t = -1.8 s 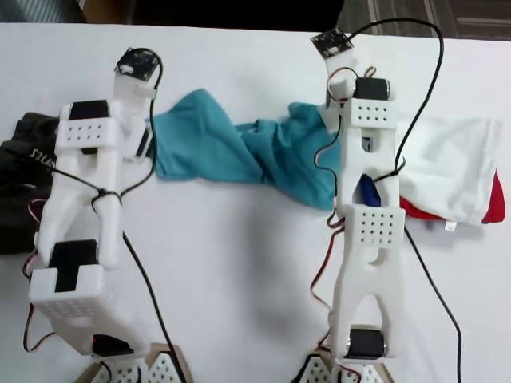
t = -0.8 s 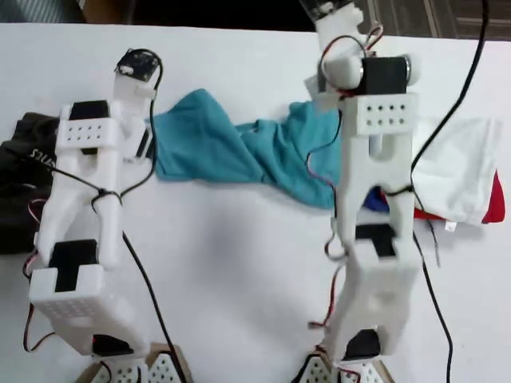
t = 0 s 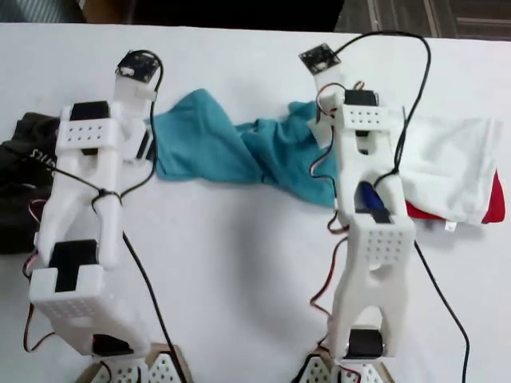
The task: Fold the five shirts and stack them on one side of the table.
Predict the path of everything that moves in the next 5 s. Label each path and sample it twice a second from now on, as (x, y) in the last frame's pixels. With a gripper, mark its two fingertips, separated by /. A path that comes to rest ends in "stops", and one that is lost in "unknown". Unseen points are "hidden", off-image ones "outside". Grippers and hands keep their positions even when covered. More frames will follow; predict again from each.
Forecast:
teal shirt: (248, 152) (248, 152) (248, 152) (249, 152) (249, 153) (247, 162) (245, 171) (244, 175) stops
right gripper: (325, 148)/(353, 138) (329, 133)/(345, 128) (325, 136)/(338, 132) (321, 140)/(332, 136) (315, 147)/(324, 143) (302, 171)/(310, 166) (289, 195)/(297, 189) (310, 195)/(324, 187) (305, 197)/(325, 184) (286, 209)/(303, 195) (273, 224)/(294, 205)

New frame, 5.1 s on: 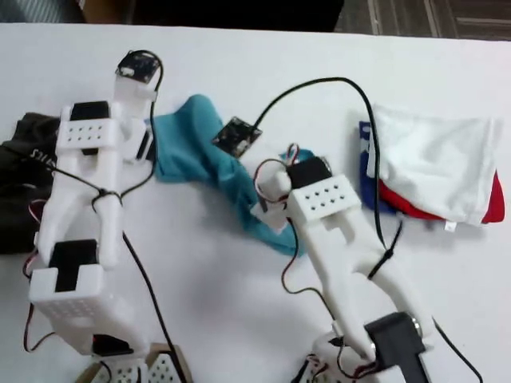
teal shirt: (241, 176) (241, 176) (240, 177) (247, 172) (262, 158) (275, 146) (272, 146) (263, 150) (252, 157) (240, 163) (239, 167)
left gripper: (147, 158)/(142, 153) (147, 158)/(142, 153) (147, 158)/(142, 153) (147, 158)/(142, 153) (201, 167)/(192, 159) (267, 193)/(243, 174) (267, 177)/(254, 166) (249, 164)/(244, 159) (230, 160)/(225, 154) (211, 156)/(206, 150) (212, 153)/(206, 147)
right gripper: (270, 227)/(292, 207) (271, 228)/(286, 214) (272, 229)/(280, 221) (303, 167)/(309, 160) (332, 107)/(339, 103) (386, 88)/(394, 86) (389, 91)/(396, 90) (384, 104)/(392, 102) (374, 121)/(381, 119) (364, 138)/(371, 135) (373, 171)/(380, 169)

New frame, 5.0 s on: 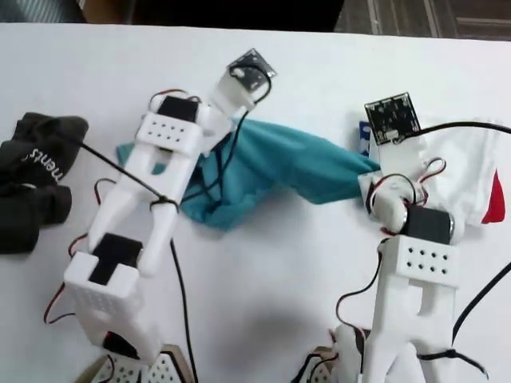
teal shirt: (240, 168) (244, 177) (244, 177) (244, 176) (245, 169) (246, 162) (239, 168) (225, 187) (222, 183) (234, 170) (243, 162)
left gripper: (212, 152)/(207, 147) (210, 186)/(180, 161) (190, 214)/(162, 186) (187, 207)/(174, 193) (175, 182)/(169, 176) (150, 157)/(145, 151) (128, 156)/(122, 150) (147, 184)/(142, 179) (144, 173)/(139, 168) (122, 141)/(116, 135) (84, 129)/(76, 121)
right gripper: (374, 174)/(382, 172) (375, 172)/(382, 170) (375, 171)/(382, 168) (375, 171)/(382, 168) (374, 166)/(381, 163) (379, 157)/(387, 155) (385, 156)/(392, 153) (341, 184)/(348, 180) (320, 180)/(327, 176) (351, 126)/(359, 123) (403, 100)/(414, 98)

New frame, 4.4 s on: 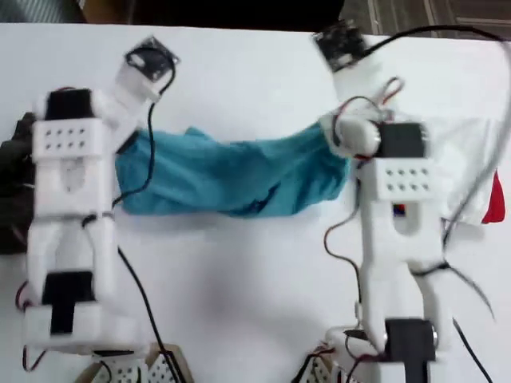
teal shirt: (232, 172) (241, 164) (250, 156) (257, 152) (260, 160) (274, 245) (254, 202) (246, 194) (247, 206) (248, 215) (248, 222)
left gripper: (133, 144)/(127, 139) (94, 132)/(86, 125) (56, 119)/(46, 110) (29, 111)/(18, 100) (42, 113)/(30, 103) (30, 156)/(18, 148) (75, 114)/(65, 107) (119, 106)/(113, 100) (129, 123)/(124, 118) (128, 139)/(122, 133) (131, 189)/(125, 184)
right gripper: (338, 133)/(345, 129) (389, 107)/(400, 105) (440, 81)/(454, 80) (489, 53)/(505, 53) (506, 73)/(509, 77) (507, 227)/(509, 233) (419, 121)/(426, 120) (367, 93)/(375, 89) (360, 124)/(368, 119) (351, 151)/(359, 146) (346, 206)/(353, 201)

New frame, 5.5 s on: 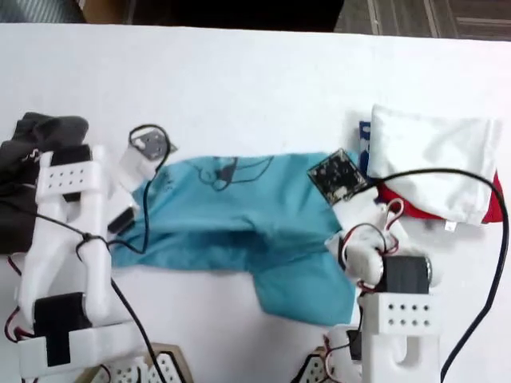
left gripper: (129, 227)/(124, 222) (130, 244)/(125, 239) (132, 247)/(126, 241) (134, 245)/(127, 238) (139, 252)/(122, 234) (150, 233)/(127, 210) (163, 207)/(135, 181) (151, 182)/(129, 163) (137, 159)/(120, 148) (132, 146)/(111, 132) (148, 195)/(122, 174)
right gripper: (340, 247)/(347, 242) (339, 261)/(346, 256) (339, 273)/(346, 268) (346, 276)/(353, 271) (343, 283)/(362, 269) (336, 252)/(359, 236) (329, 210)/(353, 195) (326, 189)/(350, 176) (326, 176)/(349, 165) (330, 173)/(353, 161) (324, 231)/(348, 217)

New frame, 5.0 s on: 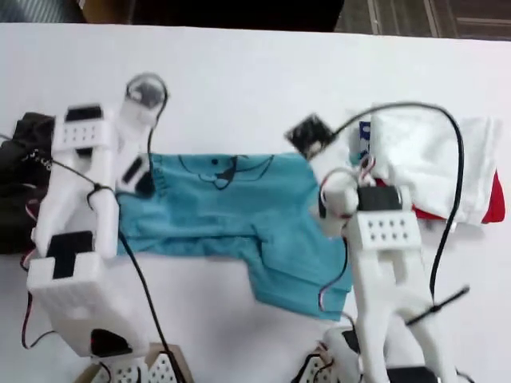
left gripper: (148, 195)/(122, 174) (142, 230)/(113, 209) (148, 219)/(122, 197) (163, 223)/(136, 202) stops
right gripper: (324, 231)/(348, 217) (322, 271)/(345, 255) (302, 302)/(323, 281) (302, 306)/(323, 286) (307, 305)/(325, 286) (311, 306)/(327, 284) (313, 309)/(328, 286) (300, 315)/(314, 290) (291, 317)/(303, 292) (289, 316)/(300, 292) (287, 302)/(291, 294)

